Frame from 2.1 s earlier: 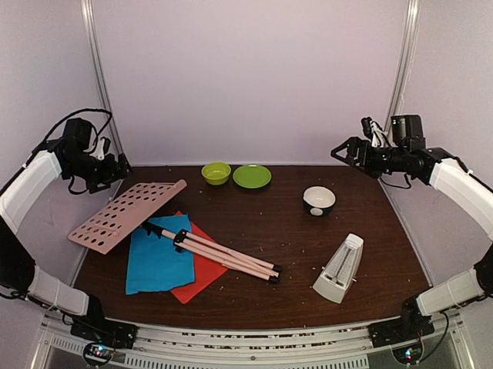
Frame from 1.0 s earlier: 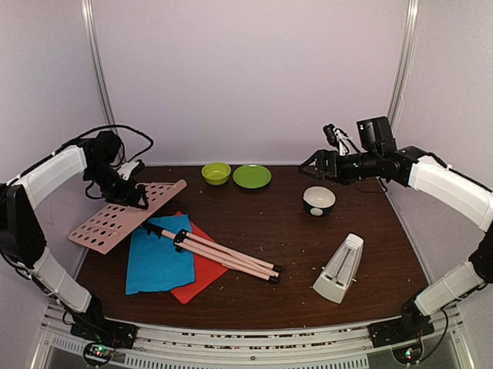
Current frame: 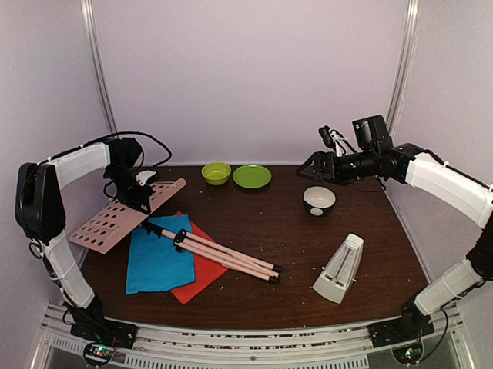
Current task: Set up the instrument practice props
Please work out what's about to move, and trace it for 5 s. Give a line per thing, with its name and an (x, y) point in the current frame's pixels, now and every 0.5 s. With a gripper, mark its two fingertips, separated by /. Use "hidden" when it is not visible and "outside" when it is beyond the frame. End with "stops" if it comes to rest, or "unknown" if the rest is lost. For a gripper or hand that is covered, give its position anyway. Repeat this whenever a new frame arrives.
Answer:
pink music stand: (162, 229) (158, 180) (179, 153) (207, 130) (234, 139) (248, 144) (249, 144) (246, 146) (268, 107) (286, 87) (283, 90)
robot's left gripper: (149, 213)/(149, 213) (154, 161)/(154, 161) (165, 133)/(165, 133) (187, 114)/(187, 114) (209, 111)/(210, 111) (223, 116)/(223, 116) (221, 101)/(223, 107) (158, 42)/(172, 60) (156, 120)/(172, 134) (231, 168)/(246, 183) (257, 165)/(271, 178)
robot's right gripper: (297, 173)/(316, 177) (295, 169)/(314, 175) (293, 156)/(306, 165) (263, 144)/(266, 158) (238, 128)/(231, 144) (234, 131)/(228, 141) (232, 134)/(228, 141) (231, 137)/(229, 144) (270, 72)/(268, 77) (279, 56)/(278, 61) (275, 66)/(275, 69)

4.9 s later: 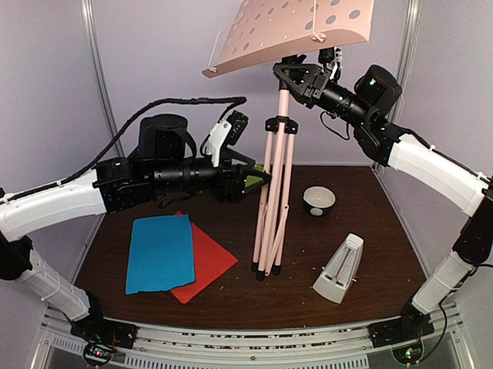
pink music stand: (283, 89) (283, 91) (285, 89) (286, 86) (288, 84) (292, 82) (291, 87) (287, 92) (283, 94) (280, 97) (277, 97)
robot's left gripper: (255, 165)/(269, 179) (263, 171)/(274, 180) (257, 173)/(268, 180) (263, 168)/(273, 174) (263, 171)/(266, 174) (253, 171)/(255, 175) (259, 172)/(261, 176) (253, 179)/(255, 182) (250, 174)/(252, 177) (244, 174)/(246, 177) (239, 175)/(242, 178)
robot's right gripper: (276, 65)/(276, 69) (273, 69)/(274, 72) (277, 64)/(277, 67) (277, 61)/(277, 65) (277, 59)/(277, 62) (277, 60)/(277, 62) (272, 83)/(271, 81) (268, 102)/(268, 100) (266, 100)/(266, 98) (266, 105)/(265, 104) (293, 111)/(294, 112)

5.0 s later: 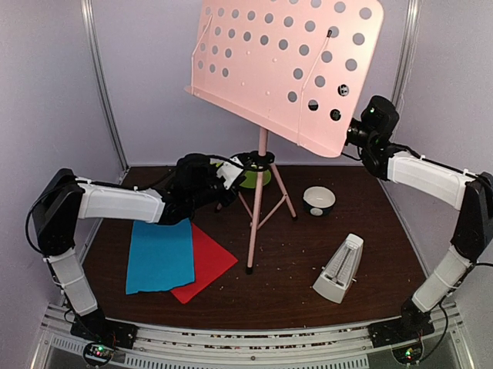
pink music stand: (277, 97) (263, 92) (256, 91) (256, 91) (256, 91) (256, 91) (257, 90) (258, 88) (259, 88) (260, 88) (251, 85)
robot's left gripper: (240, 174)/(243, 178) (234, 175)/(237, 178) (227, 174)/(238, 189) (211, 171)/(222, 187) (221, 181)/(229, 195) (222, 180)/(229, 190) (225, 186)/(228, 189) (225, 192)/(228, 195) (227, 189)/(234, 200) (234, 191)/(238, 197) (228, 192)/(231, 194)
robot's right gripper: (291, 110)/(291, 110) (297, 123)/(303, 126) (289, 167)/(300, 169) (265, 195)/(280, 195) (239, 209)/(257, 208) (247, 203)/(260, 203) (250, 202)/(262, 202) (259, 203)/(269, 202) (264, 205)/(276, 202) (262, 205)/(274, 202) (262, 200)/(266, 198)

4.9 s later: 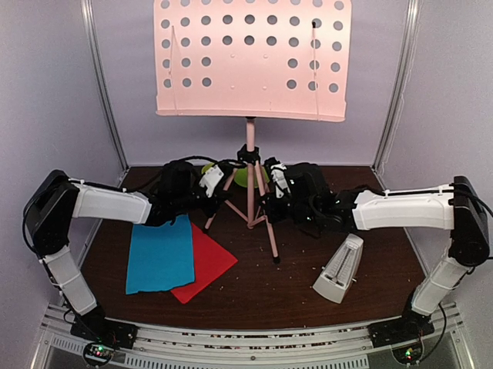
pink music stand: (251, 85) (249, 85) (253, 86) (253, 85) (251, 86) (250, 86) (249, 85) (256, 82) (258, 81) (266, 83) (275, 82)
robot's left gripper: (228, 192)/(231, 194) (228, 193)/(230, 196) (229, 199)/(231, 202) (232, 196)/(235, 199) (221, 199)/(231, 213) (217, 208)/(225, 220) (223, 214)/(225, 218) (226, 205)/(227, 208) (222, 205)/(223, 208) (222, 204)/(224, 207) (222, 199)/(222, 202)
robot's right gripper: (262, 200)/(266, 199) (266, 197)/(270, 195) (271, 202)/(275, 200) (271, 200)/(274, 198) (273, 214)/(290, 205) (276, 232)/(287, 223) (275, 224)/(279, 221) (276, 220)/(279, 218) (276, 223)/(279, 221) (282, 229)/(286, 227) (281, 231)/(284, 229)

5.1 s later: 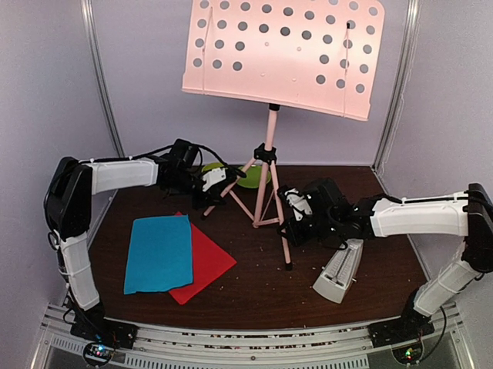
robot's left gripper: (221, 200)/(222, 203) (221, 197)/(221, 200) (185, 199)/(189, 208) (182, 180)/(193, 192) (154, 169)/(178, 180) (151, 195)/(175, 208) (162, 242)/(183, 260) (178, 269)/(189, 281) (184, 280)/(191, 290) (188, 281)/(188, 282) (187, 257)/(187, 257)
robot's right gripper: (281, 232)/(284, 230) (278, 229)/(282, 228) (280, 234)/(284, 232) (288, 234)/(292, 232) (282, 238)/(304, 221) (287, 208)/(315, 194) (287, 210)/(313, 196) (277, 217)/(299, 201) (276, 220)/(298, 205) (276, 220)/(298, 204) (271, 223)/(289, 201)

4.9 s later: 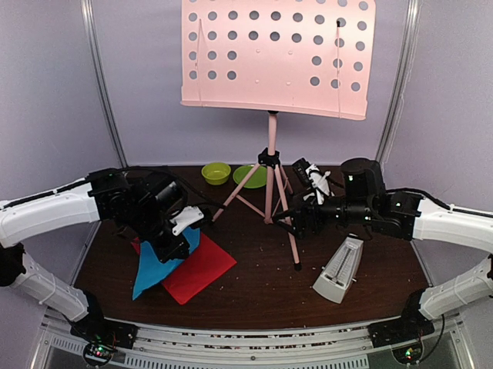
blue sheet music: (163, 253) (182, 274) (190, 283) (197, 292) (209, 288) (222, 260) (236, 232) (243, 221) (245, 212) (244, 211) (271, 125)
robot's left gripper: (187, 257)/(187, 257) (184, 269)/(184, 270) (179, 269)/(179, 269) (180, 270)/(180, 270) (184, 250)/(180, 261) (157, 184)/(162, 210) (150, 174)/(156, 192) (151, 169)/(148, 187) (150, 165)/(147, 183) (151, 164)/(148, 181) (176, 109)/(198, 124)
robot's right gripper: (273, 220)/(292, 201) (264, 240)/(273, 205) (241, 280)/(238, 234) (228, 286)/(224, 262) (229, 278)/(229, 278) (253, 248)/(253, 248) (280, 235)/(280, 234) (287, 229)/(287, 228) (291, 221)/(291, 221) (292, 220)/(292, 220) (321, 122)/(321, 122)

